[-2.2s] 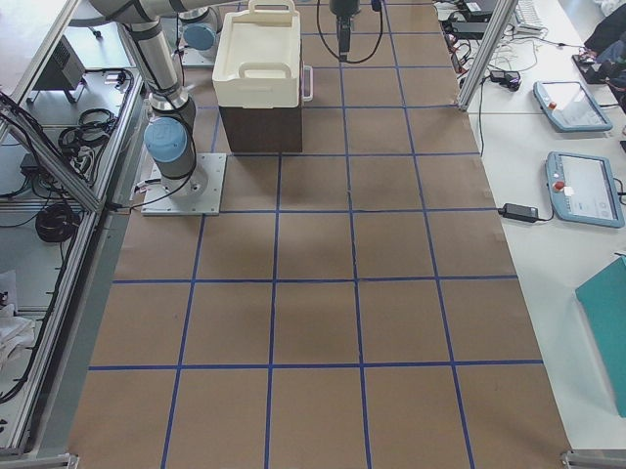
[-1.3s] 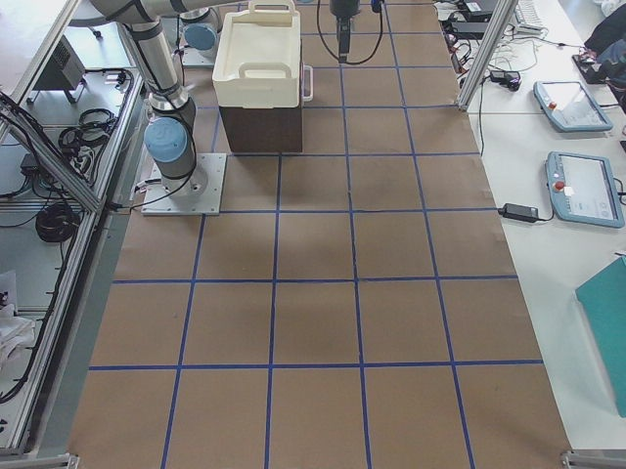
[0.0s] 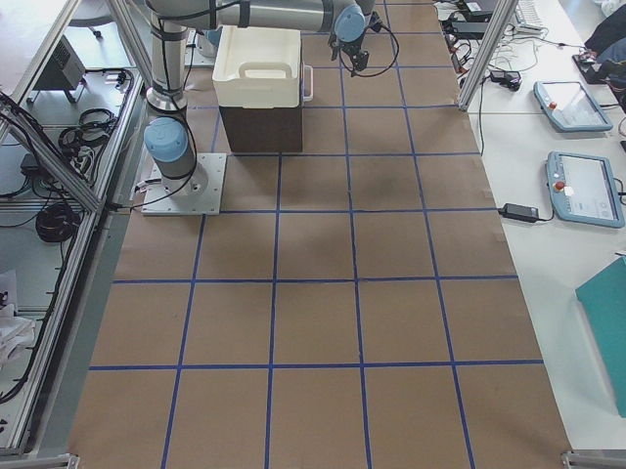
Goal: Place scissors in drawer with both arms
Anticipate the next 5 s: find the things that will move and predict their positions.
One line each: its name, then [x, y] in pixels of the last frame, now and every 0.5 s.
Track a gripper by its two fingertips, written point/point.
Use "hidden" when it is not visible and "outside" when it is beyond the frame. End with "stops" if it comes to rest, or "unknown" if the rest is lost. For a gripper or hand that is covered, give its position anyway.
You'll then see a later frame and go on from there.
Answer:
robot's left gripper: outside outside outside [357, 7]/[340, 7] [361, 11]/[344, 11] [362, 16]/[346, 16] [361, 18]/[345, 18] [359, 19]/[345, 19] [355, 20]/[347, 20] [355, 17]/[348, 17] [354, 13]/[348, 13]
robot's right gripper: [335, 61]/[352, 77] [324, 71]/[346, 83] [316, 79]/[339, 88] [316, 85]/[339, 91] [315, 83]/[338, 87] [313, 81]/[336, 86] [306, 80]/[329, 86] [305, 84]/[328, 90] [307, 86]/[330, 91] [311, 88]/[334, 91] [316, 85]/[339, 88]

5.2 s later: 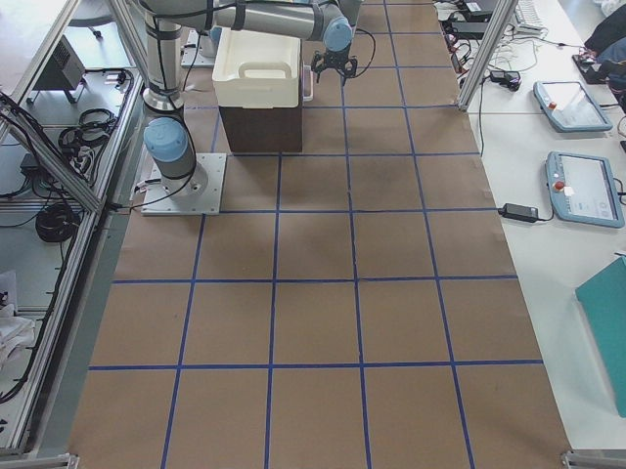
wooden drawer with white handle: [278, 87] [278, 87] [278, 87] [279, 87] [281, 87] [286, 87] [295, 87] [304, 87] [308, 87] stops
robot's left gripper: [354, 12]/[348, 12] [354, 12]/[348, 12] [353, 12]/[347, 12] [353, 12]/[347, 12] [355, 7]/[349, 7] outside outside outside stops
robot's right gripper: [318, 83]/[342, 86] [316, 84]/[337, 89] [312, 86]/[333, 92] [310, 89]/[331, 95] [313, 90]/[334, 95] [320, 88]/[343, 91] [328, 87]/[352, 89] [338, 86]/[362, 86] [344, 81]/[368, 81] [340, 83]/[364, 84] [337, 86]/[361, 87]

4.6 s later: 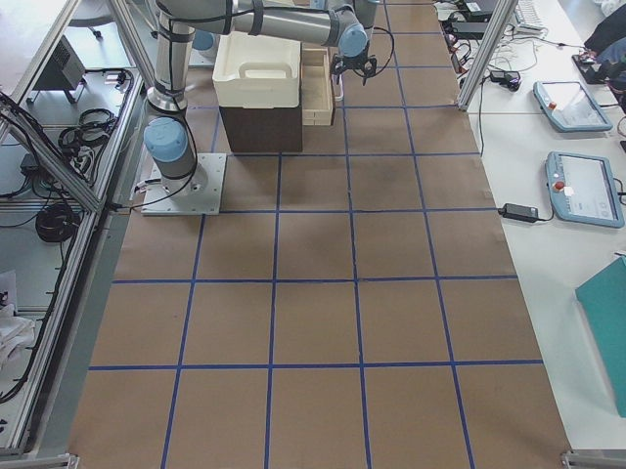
wooden drawer with white handle: [308, 87] [312, 87] [315, 87] [319, 87] [323, 87] [327, 87] stops
robot's left gripper: outside outside outside outside outside outside outside outside [342, 3]/[334, 2] [345, 27]/[337, 28] [341, 60]/[333, 61]
robot's right gripper: [339, 84]/[363, 84] [337, 87]/[361, 88] [340, 89]/[364, 89] [350, 86]/[374, 84] [354, 85]/[378, 82] [356, 85]/[380, 81] [363, 84]/[387, 79] [365, 81]/[389, 76] [359, 76]/[386, 76] [355, 71]/[378, 81] [351, 66]/[360, 84]

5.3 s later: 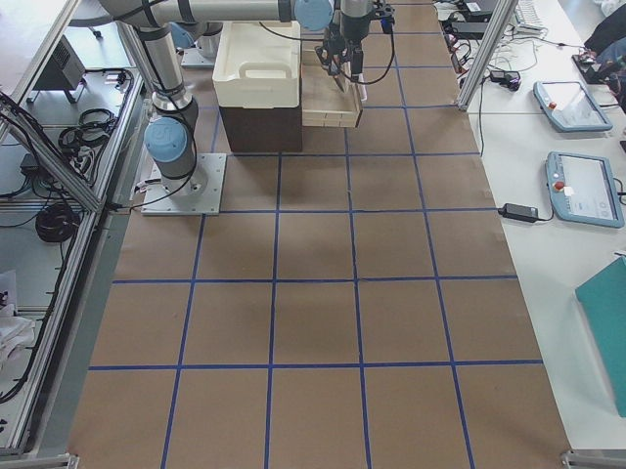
orange-handled scissors: [336, 75] [330, 80] [325, 85] stops
robot's left gripper: [338, 72]/[330, 73] [331, 82]/[323, 82] [329, 85]/[321, 86] [333, 85]/[316, 86] [341, 69]/[316, 72] [353, 18]/[330, 25] outside outside outside stops
robot's right gripper: [351, 62]/[355, 81] [345, 48]/[345, 68] [334, 48]/[333, 68] [333, 58]/[333, 77] [334, 62]/[333, 82] [333, 62]/[331, 81] [332, 58]/[330, 77] [336, 54]/[335, 73] stops

